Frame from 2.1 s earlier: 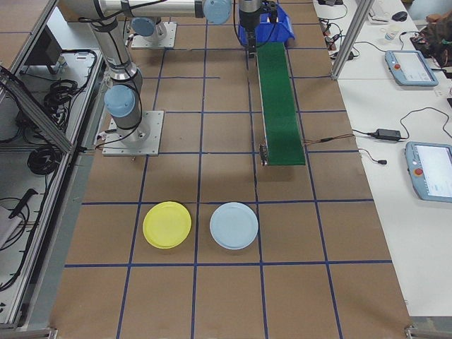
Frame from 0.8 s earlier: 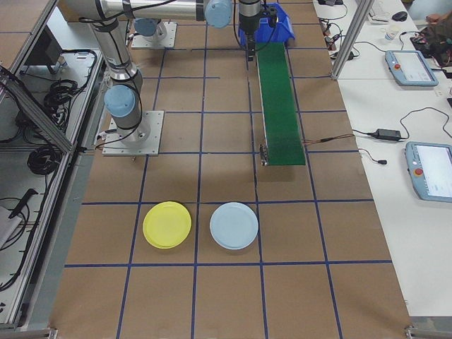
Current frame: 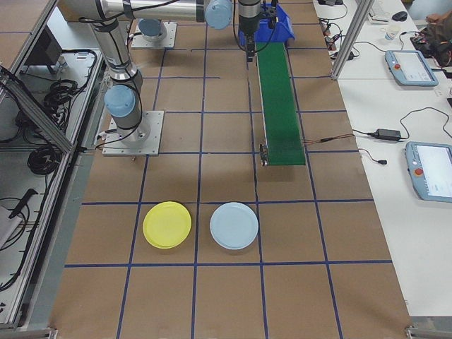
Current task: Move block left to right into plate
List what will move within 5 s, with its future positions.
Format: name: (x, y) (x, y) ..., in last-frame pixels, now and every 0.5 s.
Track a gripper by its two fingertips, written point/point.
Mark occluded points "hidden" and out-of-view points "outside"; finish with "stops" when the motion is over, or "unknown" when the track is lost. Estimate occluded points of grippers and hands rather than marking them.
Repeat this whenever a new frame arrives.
yellow block: hidden hidden hidden hidden (276, 11) (275, 32) (273, 39) (271, 46) (270, 52) (271, 56) (271, 60)
robot's left gripper: (278, 4)/(276, 12) (277, 20)/(275, 27) (276, 26)/(275, 30) (279, 15)/(278, 19) (278, 8)/(278, 13) (277, 33)/(277, 37) (272, 44)/(271, 49) (272, 40)/(271, 49) (280, 28)/(279, 38) (276, 5)/(272, 15) (262, 11)/(255, 19)

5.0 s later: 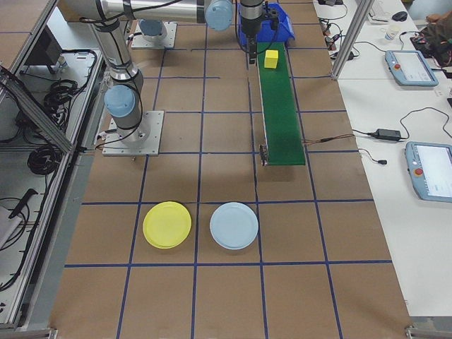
yellow block: (271, 59) (272, 64) (273, 68) (273, 73) hidden hidden (275, 86) (275, 91) (276, 95) (276, 100) (277, 105)
purple block: hidden hidden hidden hidden (259, 18) (266, 20) (273, 22) (273, 30) (272, 39) (271, 48) (271, 52)
robot's left gripper: (262, 10)/(256, 18) (254, 20)/(248, 27) (254, 27)/(248, 32) (253, 29)/(250, 32) (259, 22)/(257, 25) (270, 5)/(269, 9) (275, 21)/(274, 25) (271, 40)/(269, 44) (272, 39)/(270, 48) (275, 33)/(272, 42) (269, 5)/(266, 14)
robot's right gripper: (250, 48)/(252, 63) (252, 51)/(254, 66) (258, 67)/(261, 83) (267, 85)/(269, 101) (272, 91)/(276, 107) (282, 103)/(286, 120) (285, 110)/(289, 129) stops

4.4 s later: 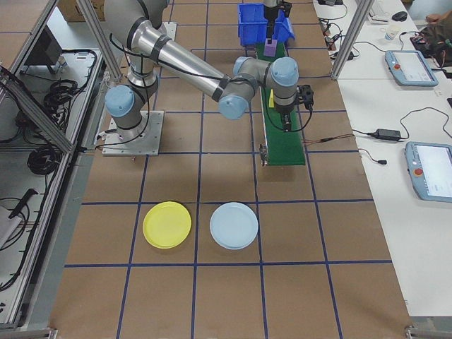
yellow block: (276, 100) (277, 105) (278, 110) (278, 115) (279, 121) (280, 126) (279, 132) (273, 137) (266, 143) (256, 150) (226, 170)
purple block: (270, 47) (271, 51) (272, 55) (273, 59) (273, 63) (274, 68) (275, 71) hidden hidden hidden hidden
robot's left gripper: (274, 35)/(271, 44) (271, 10)/(269, 19) outside outside stops
robot's right gripper: (284, 110)/(287, 129) (284, 110)/(287, 129) (283, 110)/(287, 129) (283, 110)/(286, 129) (283, 111)/(286, 130) (282, 112)/(285, 131) (284, 115)/(286, 135) (286, 131)/(287, 141) (286, 142)/(286, 146) (258, 154)/(259, 159) (203, 199)/(204, 206)

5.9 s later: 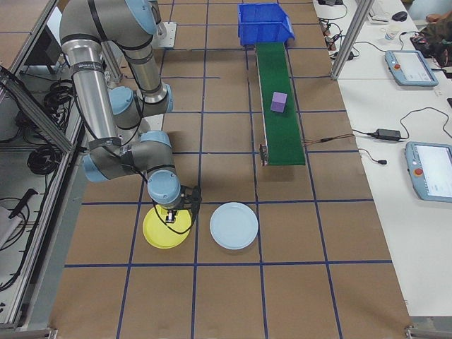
yellow block: (170, 206) (165, 212) stops
purple block: (279, 102) (279, 107) (280, 113) (281, 119) (282, 125) (283, 131) (284, 137) (285, 142) (276, 155) (265, 170) (253, 185)
robot's right gripper: (176, 204)/(175, 211) (171, 203)/(168, 228) (173, 201)/(169, 226) (216, 169)/(219, 192) (260, 126)/(264, 146) (278, 119)/(278, 139) (285, 120)/(281, 140) (289, 133)/(287, 143) (284, 145)/(283, 149) (277, 151)/(277, 154) (250, 187)/(250, 192)

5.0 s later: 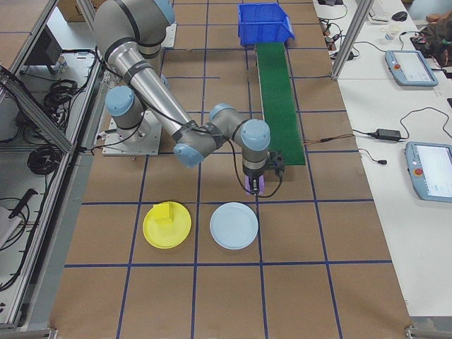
purple block: (254, 184) (232, 204) (230, 212) stops
robot's right gripper: (251, 186)/(251, 190) (229, 199)/(230, 213) (229, 198)/(230, 221) (239, 159)/(242, 181) (244, 79)/(249, 96) (243, 37)/(245, 53) (244, 40)/(244, 55) (245, 39)/(246, 53) (240, 35)/(241, 48) (246, 36)/(248, 49) (246, 35)/(248, 49)

